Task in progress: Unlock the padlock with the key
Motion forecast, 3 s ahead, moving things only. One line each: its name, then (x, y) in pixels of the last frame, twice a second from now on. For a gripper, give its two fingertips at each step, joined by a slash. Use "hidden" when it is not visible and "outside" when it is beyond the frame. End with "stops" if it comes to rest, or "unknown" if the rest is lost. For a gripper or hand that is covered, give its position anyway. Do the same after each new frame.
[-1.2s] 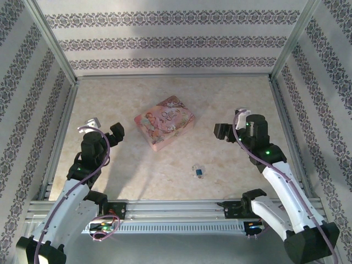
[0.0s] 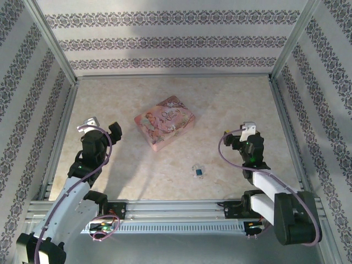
robot's left gripper: (94, 132)/(114, 124) (93, 132)/(112, 124) (84, 135)/(105, 128) (93, 134)/(113, 132) (101, 124)/(121, 125) (107, 126)/(126, 127) (102, 121)/(121, 121)
robot's right gripper: (229, 130)/(248, 131) (226, 126)/(244, 125) (228, 117)/(247, 117) stops

